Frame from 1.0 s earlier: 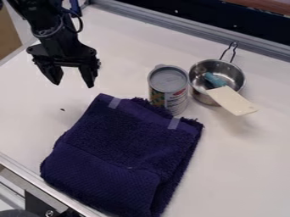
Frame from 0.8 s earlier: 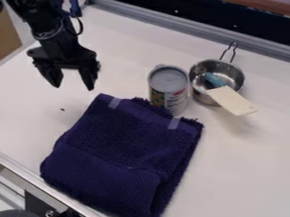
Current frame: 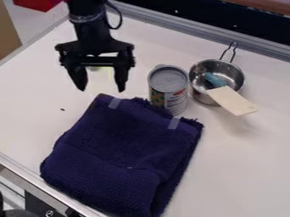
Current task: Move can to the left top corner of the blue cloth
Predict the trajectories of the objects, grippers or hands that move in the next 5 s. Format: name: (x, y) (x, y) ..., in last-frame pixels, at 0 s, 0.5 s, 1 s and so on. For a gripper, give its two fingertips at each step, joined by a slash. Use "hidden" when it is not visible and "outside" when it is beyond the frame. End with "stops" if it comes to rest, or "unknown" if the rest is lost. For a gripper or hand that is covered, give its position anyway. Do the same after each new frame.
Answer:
labeled tin can: (168, 91) (168, 91) (168, 91) (168, 91) (168, 90) (167, 85) (155, 69) (140, 54) (123, 47) (110, 44) (110, 44)
black robot gripper: (82, 91)/(121, 92) (104, 97)/(144, 98) (120, 105)/(161, 106) (134, 108)/(174, 110) (147, 105)/(186, 106) (150, 97)/(186, 95) (142, 84)/(175, 81) (132, 72)/(162, 66) (118, 65)/(145, 58) (109, 61)/(137, 53) (129, 55)/(160, 46)

